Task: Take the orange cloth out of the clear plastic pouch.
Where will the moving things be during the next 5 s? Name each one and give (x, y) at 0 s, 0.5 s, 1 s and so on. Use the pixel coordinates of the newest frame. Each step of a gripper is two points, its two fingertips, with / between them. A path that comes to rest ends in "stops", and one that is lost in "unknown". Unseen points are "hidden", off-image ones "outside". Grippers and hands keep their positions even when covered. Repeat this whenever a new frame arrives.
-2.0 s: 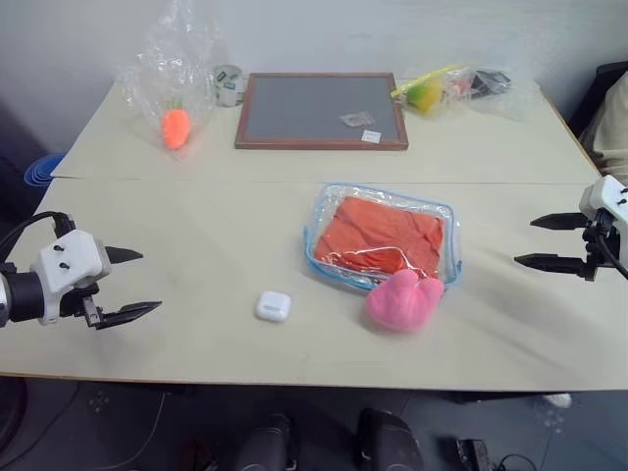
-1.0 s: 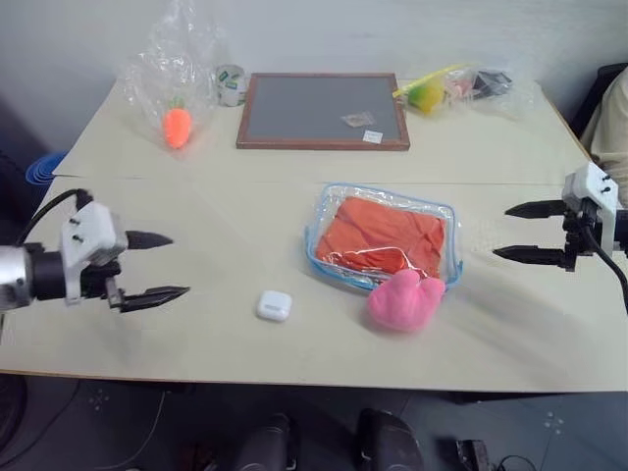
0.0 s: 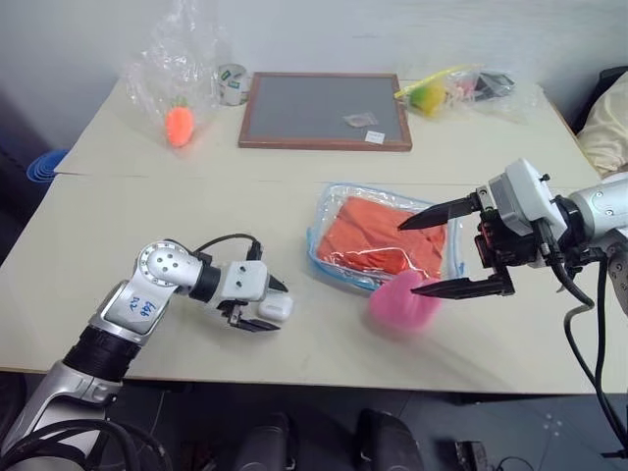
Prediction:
white earbud case: (274, 306) (273, 308) (272, 308) (275, 308) (268, 308) (88, 282) (47, 297) (49, 292) stops
pink plush keychain: (403, 301) (403, 301) (403, 301) (403, 301) (403, 301) (403, 301) (403, 301) (403, 301) (403, 301) (402, 308) (400, 315)
clear plastic pouch with blue trim: (383, 238) (383, 238) (383, 238) (383, 238) (383, 238) (383, 238) (383, 238) (383, 238) (383, 238) (368, 242) (353, 246)
orange cloth: (380, 238) (380, 238) (380, 238) (380, 238) (380, 238) (380, 238) (380, 238) (380, 238) (380, 238) (365, 242) (351, 246)
left gripper: (289, 291)/(281, 328) (282, 302)/(278, 326) (280, 295)/(274, 331) (293, 286)/(279, 327) (284, 295)/(278, 324) (108, 276)/(104, 289) (86, 286)/(86, 295) (210, 259)/(205, 290) (321, 236)/(312, 282) (311, 246)/(304, 283) (302, 256)/(295, 284)
right gripper: (397, 228)/(409, 290) (397, 225)/(407, 287) (393, 220)/(403, 282) (389, 219)/(398, 280) (394, 222)/(400, 282) (347, 210)/(354, 269) (342, 207)/(350, 263) (391, 215)/(391, 269) (442, 219)/(433, 271) (440, 223)/(432, 275) (439, 228)/(431, 279)

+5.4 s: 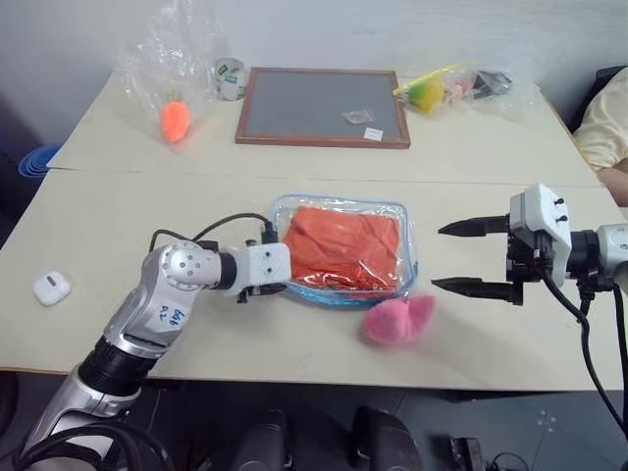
pink plush keychain: (398, 320) (395, 318) (358, 314) (350, 308) (350, 306) (354, 307) (350, 308) (259, 292) (197, 268) (205, 266) (213, 264)
clear plastic pouch with blue trim: (341, 249) (337, 248) (333, 245) (334, 243) (335, 242) (334, 242) (333, 241) (338, 240) (339, 239) (344, 239) (348, 239)
orange cloth: (339, 249) (336, 249) (333, 245) (334, 243) (335, 242) (334, 242) (334, 242) (338, 240) (340, 238) (344, 238) (348, 238)
left gripper: (294, 264)/(289, 286) (252, 287)/(255, 325) (254, 293)/(255, 336) (266, 278)/(267, 319) (300, 286)/(297, 325) (327, 293)/(322, 324) (329, 303)/(325, 312) (233, 290)/(234, 296) (179, 264)/(181, 273) (225, 253)/(226, 276) (271, 242)/(271, 280)
right gripper: (438, 232)/(431, 282) (441, 296)/(438, 338) (386, 325)/(384, 342) (382, 329)/(382, 333) (404, 285)/(403, 308) (402, 269)/(404, 291) (391, 277)/(396, 282) (398, 275)/(402, 279) (402, 269)/(405, 277) (402, 264)/(400, 288) (402, 258)/(395, 299)

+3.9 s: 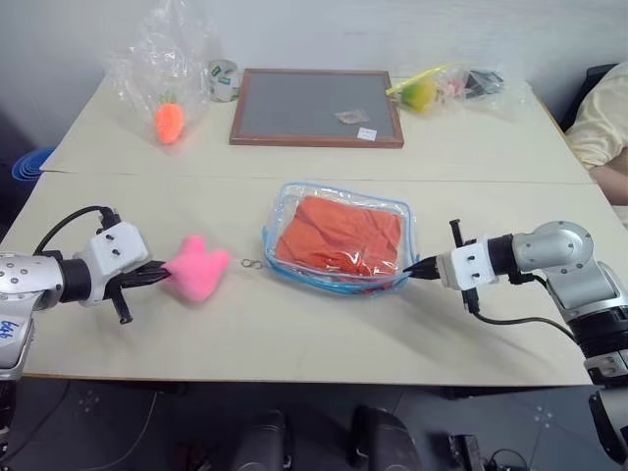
pink plush keychain: (195, 269) (203, 267) (211, 265) (219, 263) (229, 267) (240, 271) (246, 272) (250, 273) (258, 274) (271, 277) (280, 271)
clear plastic pouch with blue trim: (339, 239) (343, 239) (347, 239) (351, 238) (356, 238) (361, 239) (363, 239) (364, 238) (365, 236) (364, 234) (351, 224)
orange cloth: (339, 237) (343, 238) (347, 238) (351, 238) (357, 241) (362, 242) (363, 242) (362, 241) (363, 240) (372, 246) (463, 283)
left gripper: (170, 266)/(172, 272) (216, 255)/(217, 276) (262, 244)/(262, 280) (300, 243)/(300, 277) (317, 250)/(318, 255) (331, 249)/(332, 252) (337, 250)/(338, 253) (341, 245)/(342, 248) (344, 225)/(345, 228) (345, 220)/(346, 223) (326, 230)/(327, 233)
right gripper: (402, 270)/(406, 275) (402, 265)/(401, 286) (402, 259)/(396, 296) (402, 256)/(392, 305) (390, 267)/(382, 299) (375, 264)/(368, 283) (366, 257)/(358, 276) (356, 254)/(350, 274) (351, 253)/(349, 263) (360, 247)/(361, 254) (473, 236)/(468, 265)

